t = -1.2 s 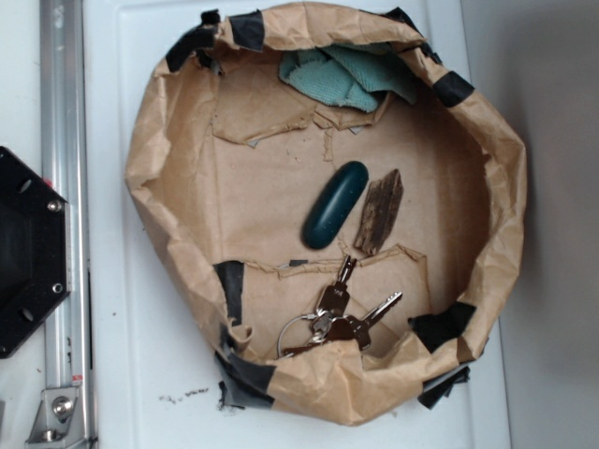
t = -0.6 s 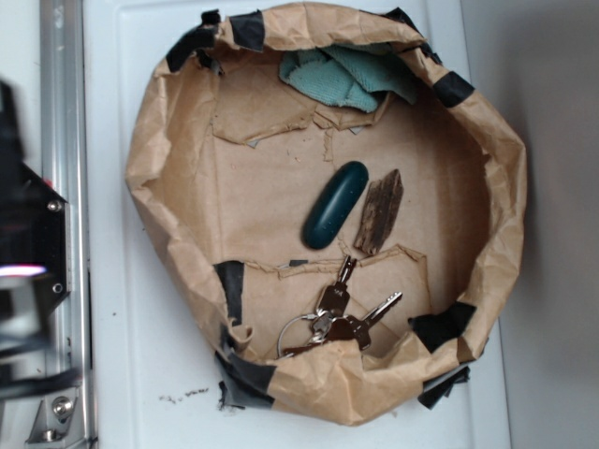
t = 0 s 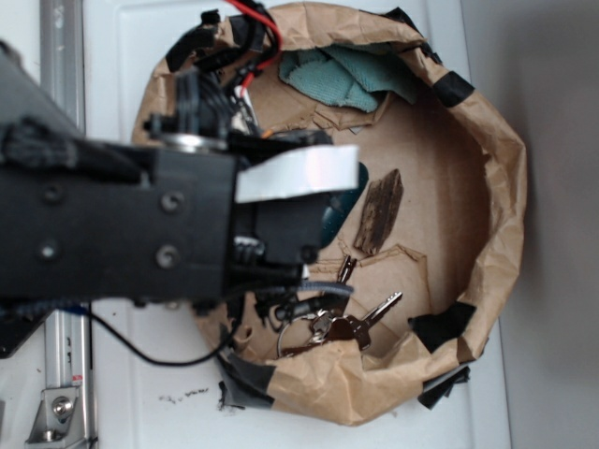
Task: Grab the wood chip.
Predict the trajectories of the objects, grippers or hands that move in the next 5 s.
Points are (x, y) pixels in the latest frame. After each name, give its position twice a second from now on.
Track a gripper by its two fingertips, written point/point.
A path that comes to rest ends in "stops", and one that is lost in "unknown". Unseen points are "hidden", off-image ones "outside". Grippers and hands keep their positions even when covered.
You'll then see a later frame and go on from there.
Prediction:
brown wood chip: (380, 212) hidden hidden hidden (382, 192) (381, 195) hidden hidden (316, 229) (315, 235) (316, 239)
dark green oblong capsule: (335, 205) hidden hidden hidden (260, 182) (265, 186) (265, 186) (265, 186) (265, 186) hidden hidden
black robot gripper: (220, 154)/(251, 281) (302, 169)/(332, 270) (342, 168)/(354, 260) (385, 148)/(388, 238) (415, 140)/(412, 228) (403, 141)/(402, 237) (347, 130)/(344, 231) (299, 127)/(294, 228) (309, 160)/(303, 255) (310, 179)/(304, 271) (312, 191)/(308, 283)

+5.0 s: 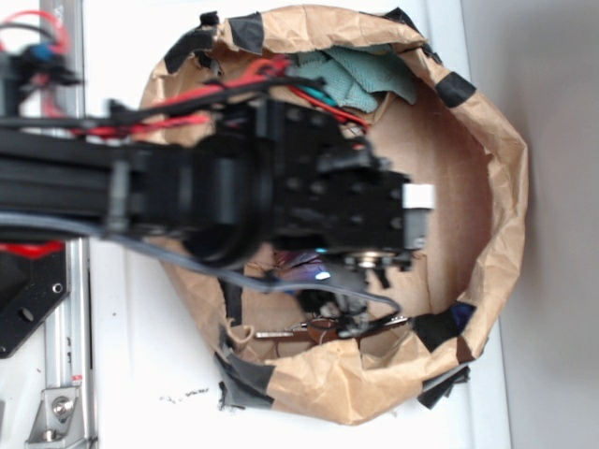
dark green oblong capsule: hidden hidden (271, 191) (271, 191) (271, 191) (262, 193) (254, 195) (245, 197) stops
keys on a ring: (332, 317) (332, 315) (332, 315) (332, 316) (332, 317) (324, 321) (316, 324) (309, 328) stops
black robot gripper: (312, 191)/(308, 283) (255, 181)/(258, 278) (219, 189)/(231, 290) (219, 197)/(235, 297) (243, 206)/(260, 299) (251, 213)/(265, 300) (258, 220)/(270, 301) (265, 227)/(275, 302) (273, 220)/(278, 294) (277, 189)/(276, 277) (281, 159)/(275, 260)

